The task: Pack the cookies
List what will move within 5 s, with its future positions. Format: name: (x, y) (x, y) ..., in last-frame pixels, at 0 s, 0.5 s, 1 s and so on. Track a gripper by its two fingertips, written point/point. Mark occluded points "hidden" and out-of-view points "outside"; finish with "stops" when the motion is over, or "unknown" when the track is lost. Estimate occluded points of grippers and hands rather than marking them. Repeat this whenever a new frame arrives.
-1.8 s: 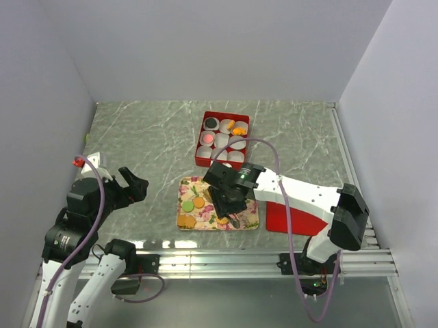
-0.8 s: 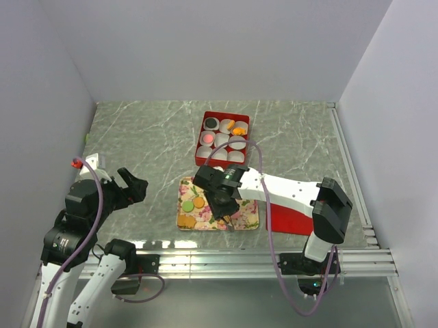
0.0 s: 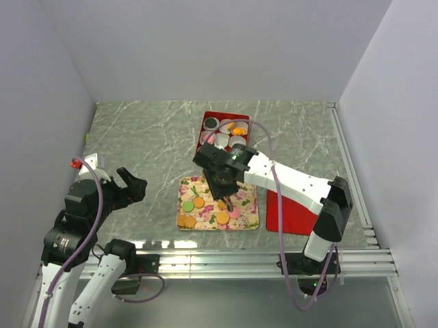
metal tongs: (220, 191) (229, 157) (229, 141) (228, 142) (227, 142) (228, 147) (227, 177) (229, 204) (231, 217) (233, 220) (230, 189)
robot's right gripper: (218, 198)/(225, 196) (230, 158)/(237, 157) (229, 153)/(236, 152) (226, 153)/(233, 152) (226, 152)/(235, 151) (227, 151)/(238, 150) (221, 172)/(232, 170) (228, 219)/(240, 216) (230, 228)/(242, 225) (232, 228)/(240, 225) (224, 209)/(232, 207)

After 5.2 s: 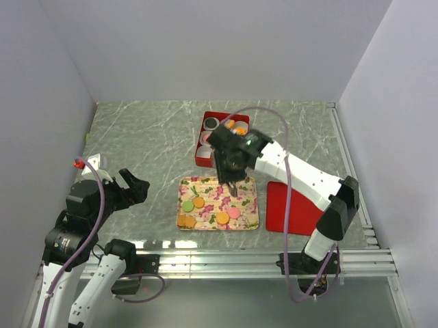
metal tongs: (229, 176) (233, 138) (239, 141) (238, 142) (239, 141) (239, 154) (222, 206) (212, 214) (214, 215) (211, 215) (211, 212)
robot's right gripper: (222, 183)/(231, 182) (229, 146)/(237, 147) (236, 153)/(243, 153) (233, 154)/(243, 154) (235, 150)/(246, 150) (232, 160)/(244, 160) (220, 216)/(232, 213) (212, 226)/(223, 221) (215, 226)/(226, 219) (211, 225)/(221, 220) (212, 221)/(220, 218)

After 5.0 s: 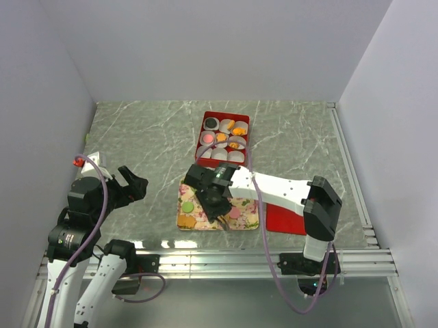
metal tongs: (211, 212) (230, 155) (219, 152) (217, 152) (215, 150) (216, 149) (220, 150) (207, 195) (199, 218) (199, 223) (201, 225)
round orange cookie: hidden (218, 138) (210, 143) (207, 145) (205, 142) (205, 149) stops
robot's right gripper: (213, 220)/(220, 216) (225, 163)/(232, 162) (218, 164)/(225, 163) (214, 164)/(221, 163) (211, 160)/(220, 158) (212, 159)/(223, 158) (216, 162)/(227, 161) (204, 212)/(215, 207) (199, 229)/(210, 223) (197, 233)/(208, 227) (200, 236)/(211, 230)

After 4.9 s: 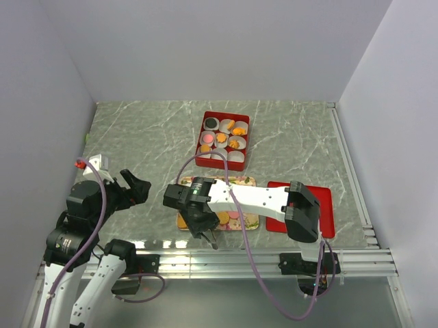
metal tongs: (201, 225) (201, 225) (203, 215) (227, 171) (233, 155) (227, 160) (228, 157) (226, 165) (213, 205) (205, 228) (204, 233)
round green cookie: hidden hidden hidden (216, 153) (222, 142) (217, 150) (218, 155) stops
robot's right gripper: (201, 236)/(211, 230) (201, 236)/(209, 231) (206, 225)/(214, 220) (226, 180)/(234, 178) (230, 167)/(237, 165) (226, 169)/(233, 168) (224, 166)/(235, 164) (221, 163)/(233, 161) (210, 220)/(221, 215) (203, 240)/(214, 234) (202, 243)/(214, 236)

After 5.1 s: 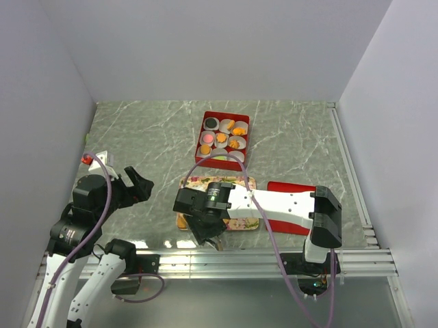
metal tongs: (204, 233) (205, 235) (207, 220) (222, 181) (239, 162) (242, 159) (245, 154) (264, 135) (273, 135) (274, 137) (275, 139)
orange leaf-shaped cookie: hidden hidden hidden (216, 158) hidden hidden hidden (235, 161) stops
robot's right gripper: (202, 243)/(214, 236) (204, 243)/(214, 238) (206, 239)/(214, 235) (218, 187)/(226, 186) (240, 167)/(248, 167) (240, 168)/(249, 168) (238, 161)/(249, 160) (259, 141)/(271, 142) (267, 141)/(277, 143) (269, 148)/(279, 150) (266, 146)/(284, 151)

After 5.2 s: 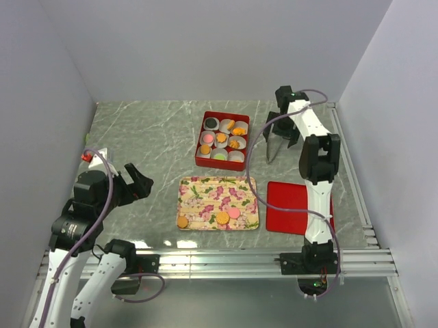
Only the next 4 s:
red square lid: (300, 209) (300, 209) (300, 209) (300, 209) (299, 209) (303, 205) (307, 178) (275, 154) (250, 131)
robot's left gripper: (128, 187)/(151, 180) (110, 116)/(126, 100) (127, 78)/(113, 52) (157, 82)/(143, 55) (147, 113)/(139, 91) (136, 153)/(141, 134) (127, 155)/(137, 139) (144, 153)/(152, 139) (170, 158)/(169, 139)
robot's right gripper: (268, 142)/(288, 147) (268, 165)/(291, 172) (268, 204)/(289, 211) (263, 204)/(280, 209) (267, 202)/(270, 203) (273, 198)/(273, 198) (280, 164)/(280, 164) (258, 138)/(258, 138) (236, 123)/(236, 123)

